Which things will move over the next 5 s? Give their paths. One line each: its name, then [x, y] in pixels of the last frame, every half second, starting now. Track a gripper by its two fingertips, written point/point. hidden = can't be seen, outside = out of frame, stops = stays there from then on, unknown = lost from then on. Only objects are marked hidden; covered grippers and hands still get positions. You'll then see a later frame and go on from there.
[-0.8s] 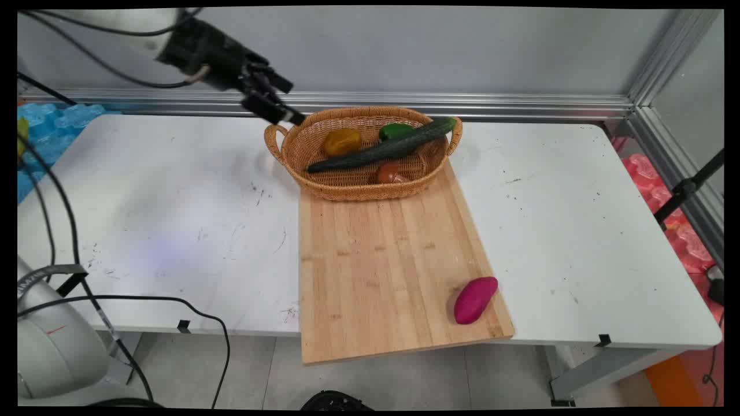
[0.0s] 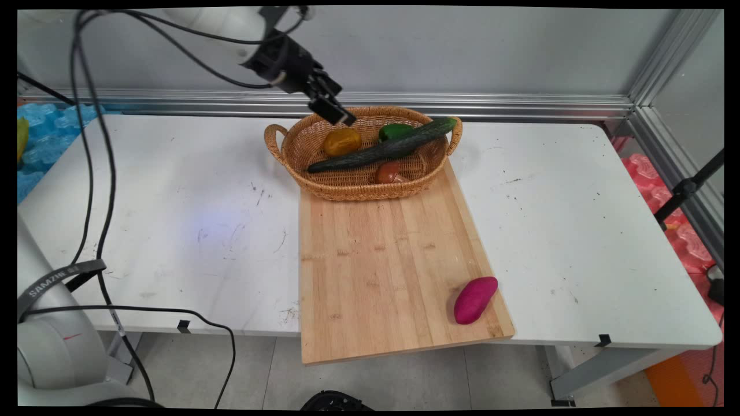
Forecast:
long dark green cucumber: [385, 149] [385, 149] [385, 149] [385, 148] [385, 147] [384, 140] [381, 130] [380, 126] [379, 128] [374, 153] [371, 184]
black robot gripper: [351, 121]/[339, 91] [377, 132]/[364, 99] [394, 138]/[384, 109] [400, 141]/[392, 118] [407, 143]/[400, 127] [406, 136]/[400, 124] [401, 124]/[396, 113] [399, 119]/[395, 108] [399, 119]/[395, 108] [395, 142]/[392, 130] [401, 172]/[396, 159]

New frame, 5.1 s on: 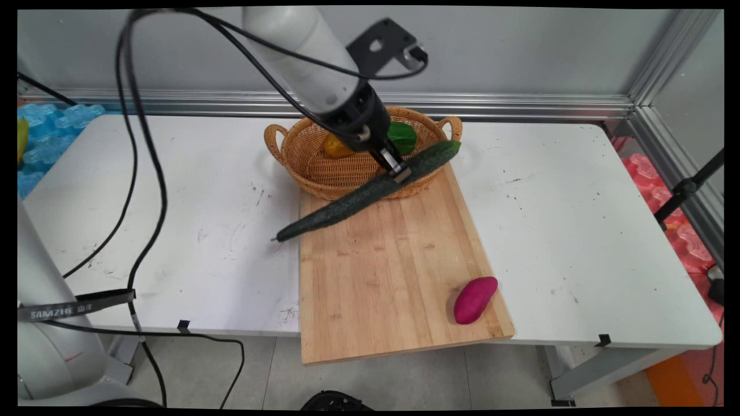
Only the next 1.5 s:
long dark green cucumber: [371, 192] [378, 218] [373, 243] [369, 245]
black robot gripper: [404, 179]/[398, 166] [417, 205]/[410, 192] [416, 226]/[409, 214] [420, 240]/[408, 213]

